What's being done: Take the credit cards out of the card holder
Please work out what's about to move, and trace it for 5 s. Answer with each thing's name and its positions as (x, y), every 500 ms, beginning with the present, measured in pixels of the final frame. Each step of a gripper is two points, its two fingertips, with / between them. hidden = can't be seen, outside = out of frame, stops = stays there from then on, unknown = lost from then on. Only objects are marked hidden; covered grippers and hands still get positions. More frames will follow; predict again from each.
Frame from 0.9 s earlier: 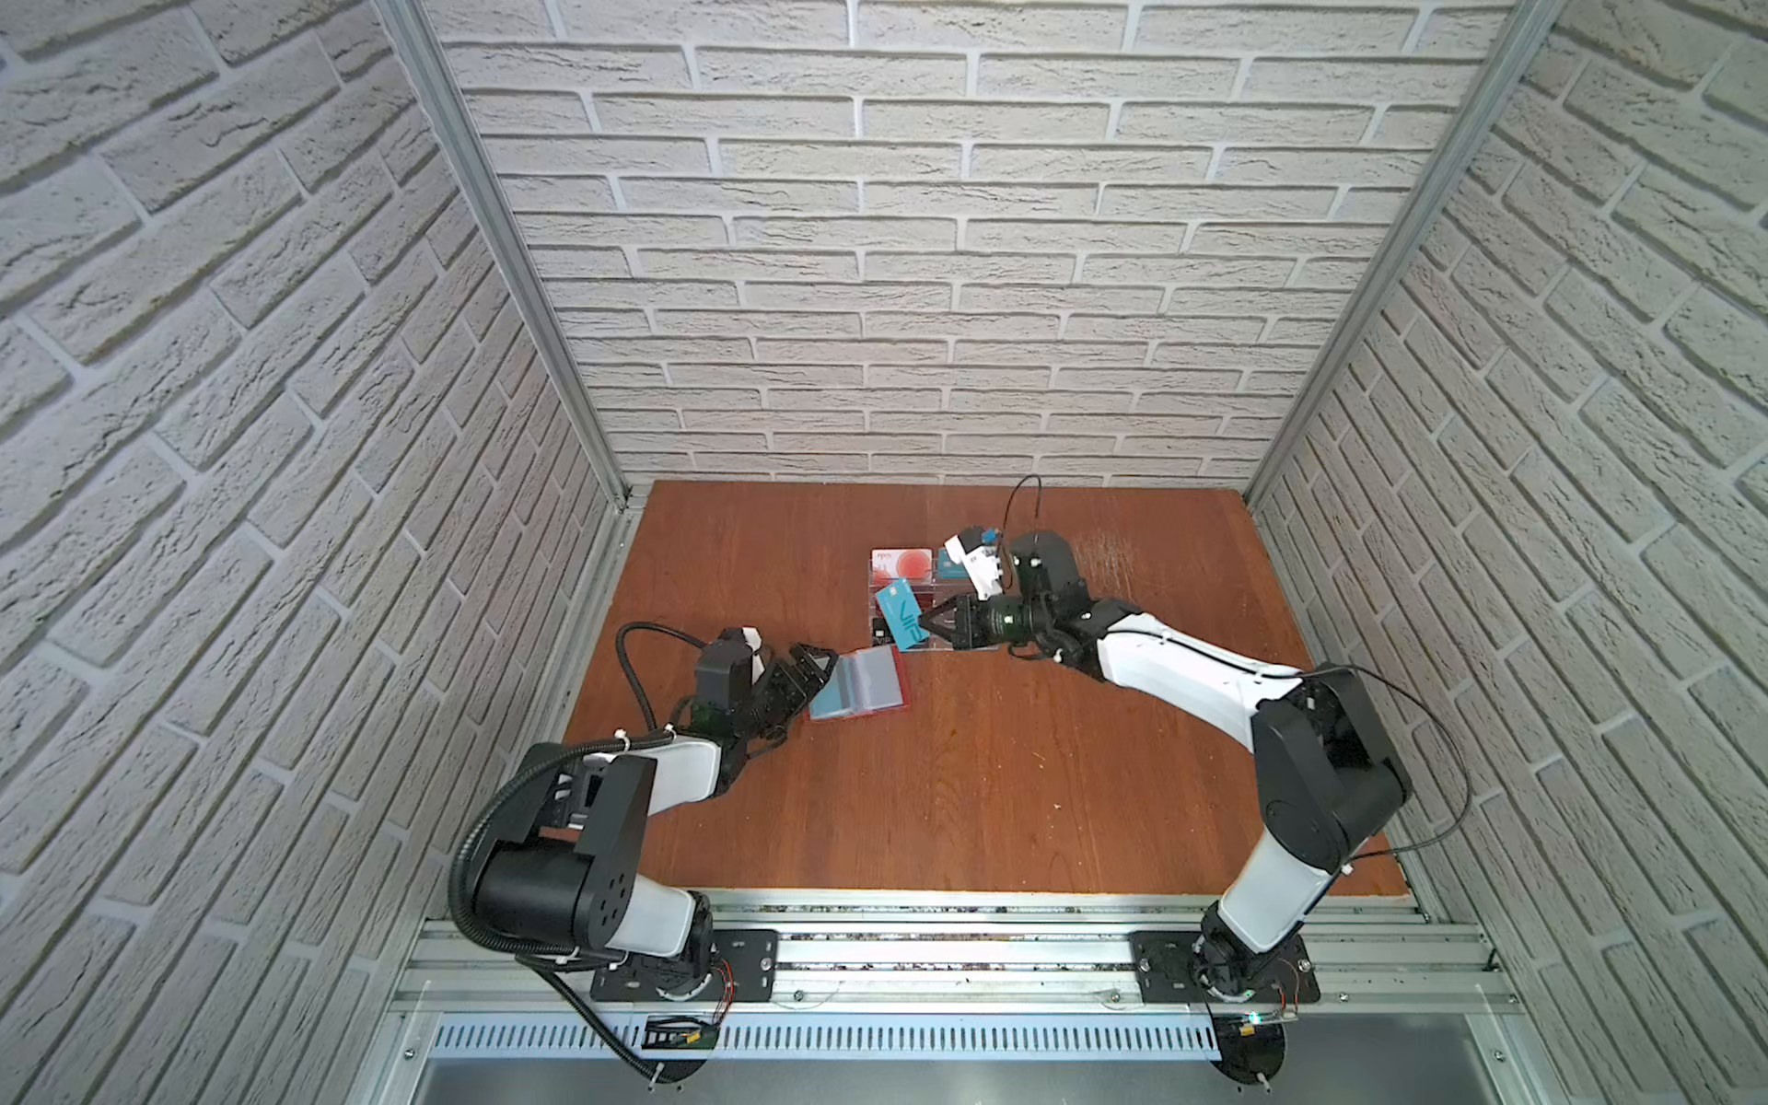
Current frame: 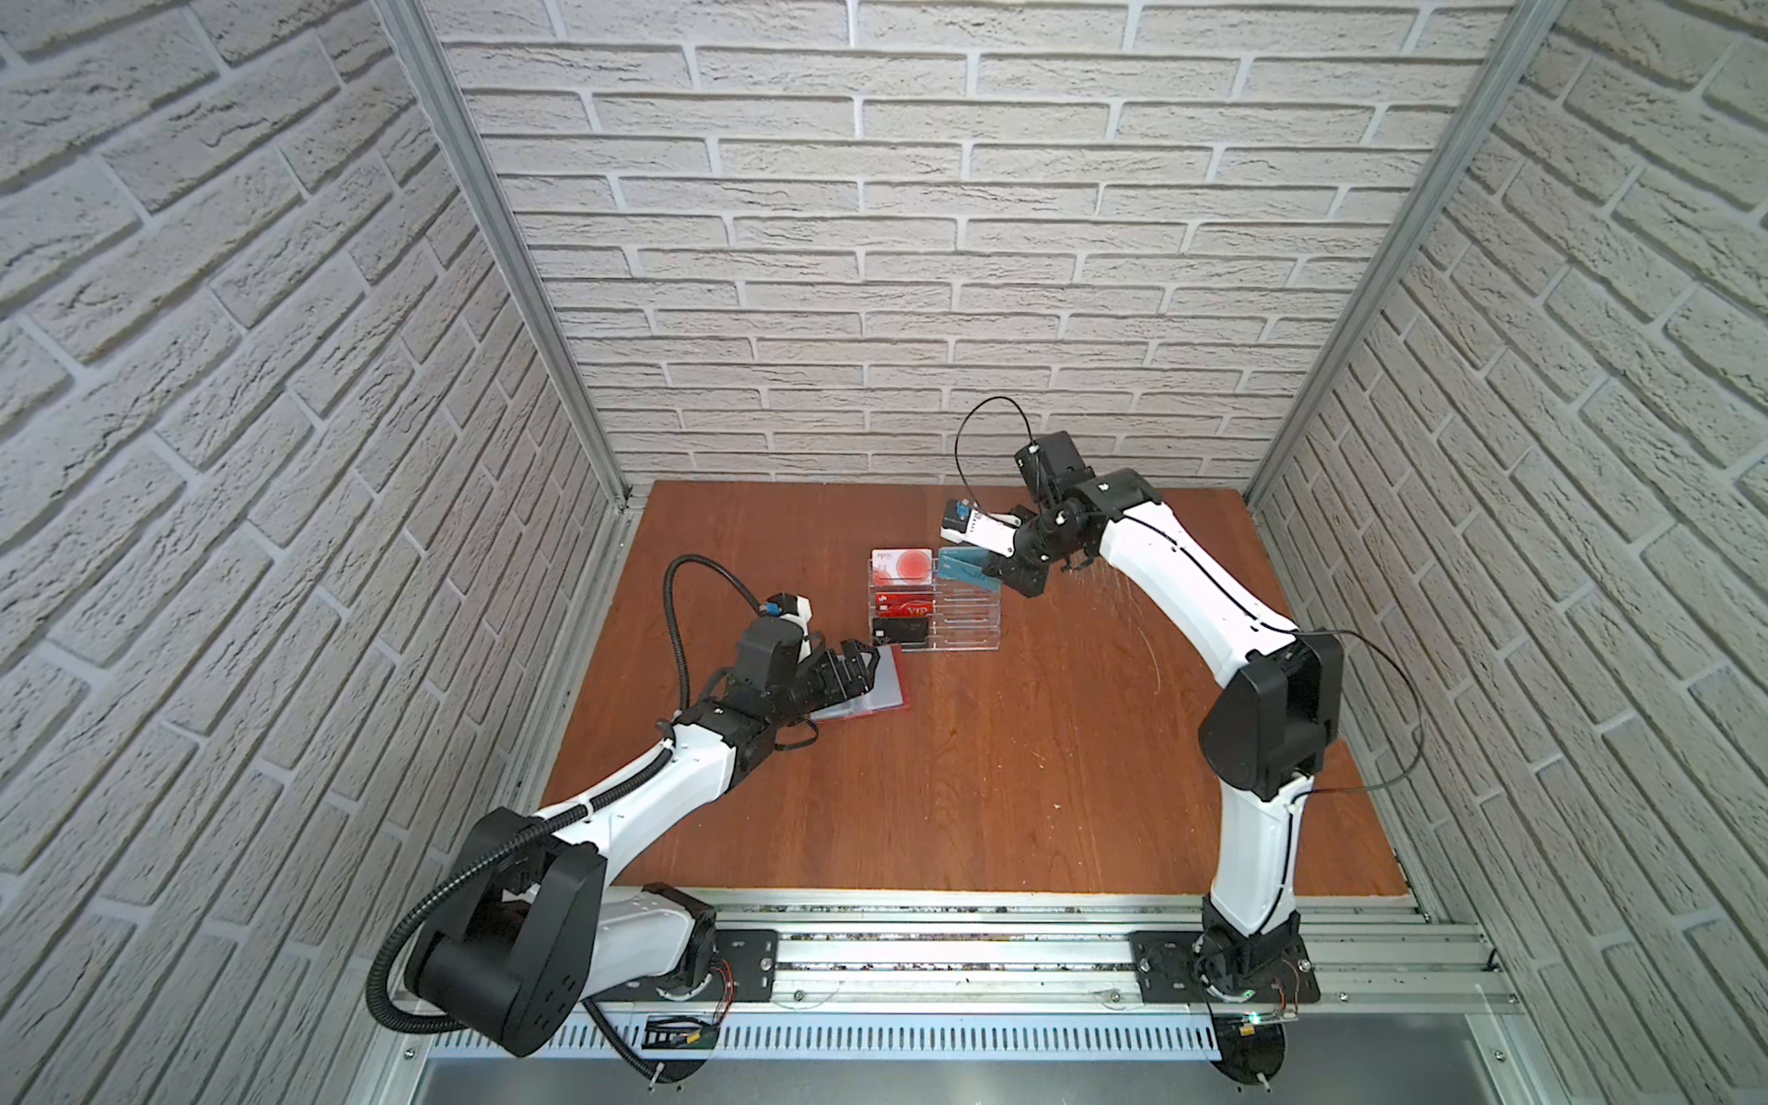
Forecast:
left gripper: (867, 688)/(879, 655) (898, 677)/(907, 644) (914, 666)/(925, 633) (916, 664)/(927, 629) (917, 663)/(928, 627) (917, 663)/(928, 627) (914, 657)/(928, 622) (914, 649)/(928, 616) (917, 645)/(928, 611) (920, 641)/(928, 605) (847, 637)/(842, 592)
right gripper: (984, 564)/(986, 572) (987, 546)/(990, 554) (978, 552)/(981, 561) (976, 554)/(979, 563) (983, 555)/(985, 568) (997, 555)/(997, 572) (989, 541)/(1014, 572) (978, 569)/(1005, 602) (971, 558)/(995, 592) (965, 548)/(984, 581) (998, 553)/(1013, 593)

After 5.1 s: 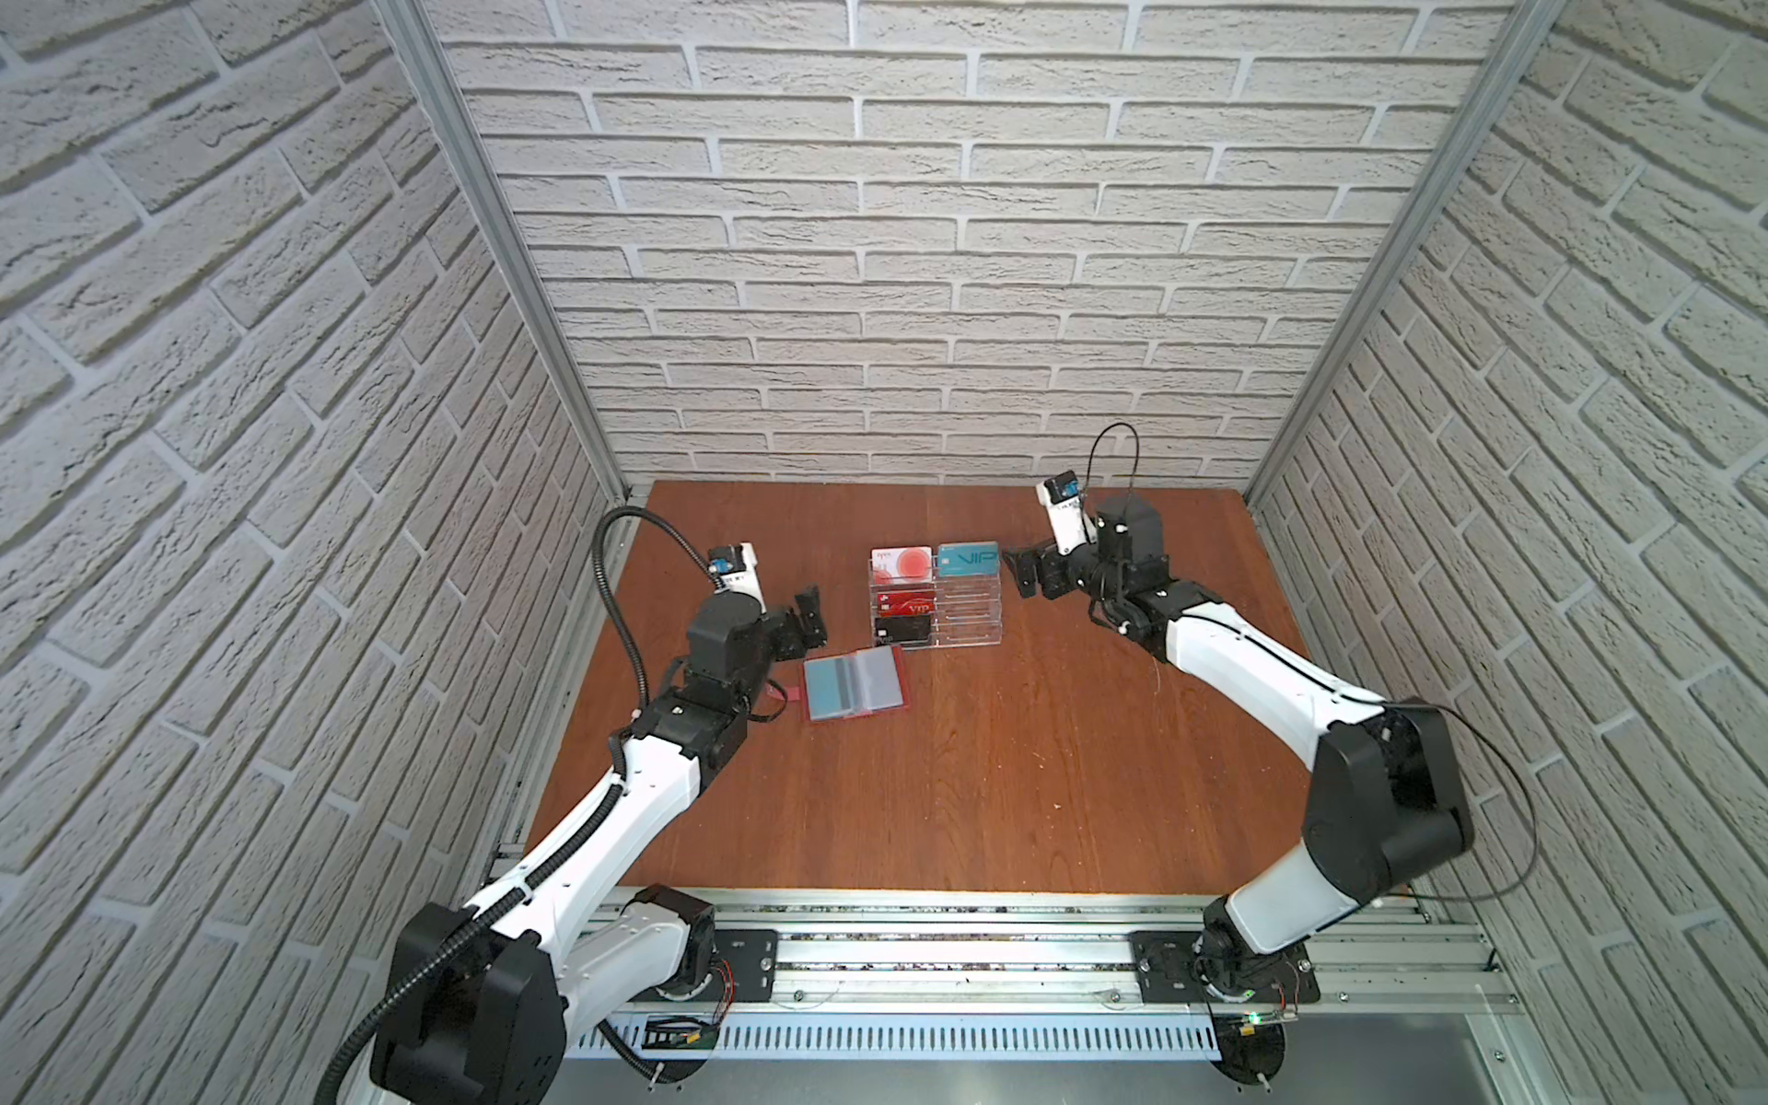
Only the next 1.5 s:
left gripper: (826, 635)/(818, 588) (726, 702)/(721, 663) (730, 687)/(722, 648) (738, 680)/(729, 641)
right gripper: (1008, 555)/(1022, 597) (1113, 641)/(1116, 680) (1112, 655)/(1114, 693) (1105, 666)/(1105, 704)

